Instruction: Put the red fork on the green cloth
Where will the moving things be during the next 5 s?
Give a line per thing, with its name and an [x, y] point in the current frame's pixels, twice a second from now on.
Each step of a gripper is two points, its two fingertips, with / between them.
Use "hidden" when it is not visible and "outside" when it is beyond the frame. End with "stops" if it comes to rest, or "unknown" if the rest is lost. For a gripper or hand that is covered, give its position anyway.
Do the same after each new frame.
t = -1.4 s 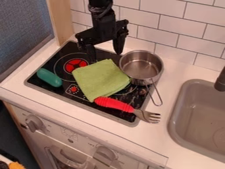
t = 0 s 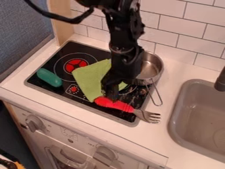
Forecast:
red-handled fork: [127, 110] [127, 110] [127, 110] [127, 114] [129, 120] [120, 111] [107, 78] [105, 70] [104, 61] [101, 66] [101, 68]
black robot gripper: [113, 101]/[132, 84] [112, 118]/[130, 99] [115, 117]/[127, 103] [115, 119]/[124, 108] [117, 122]/[124, 114] [108, 114]/[114, 105] [94, 81]/[102, 72] [93, 71]/[102, 64] [92, 60]/[102, 55] [90, 64]/[101, 60] [87, 69]/[105, 63]

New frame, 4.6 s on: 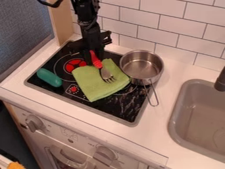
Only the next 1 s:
black robot gripper: [90, 65]/[101, 60] [86, 70]/[106, 64] [75, 56]/[104, 51]

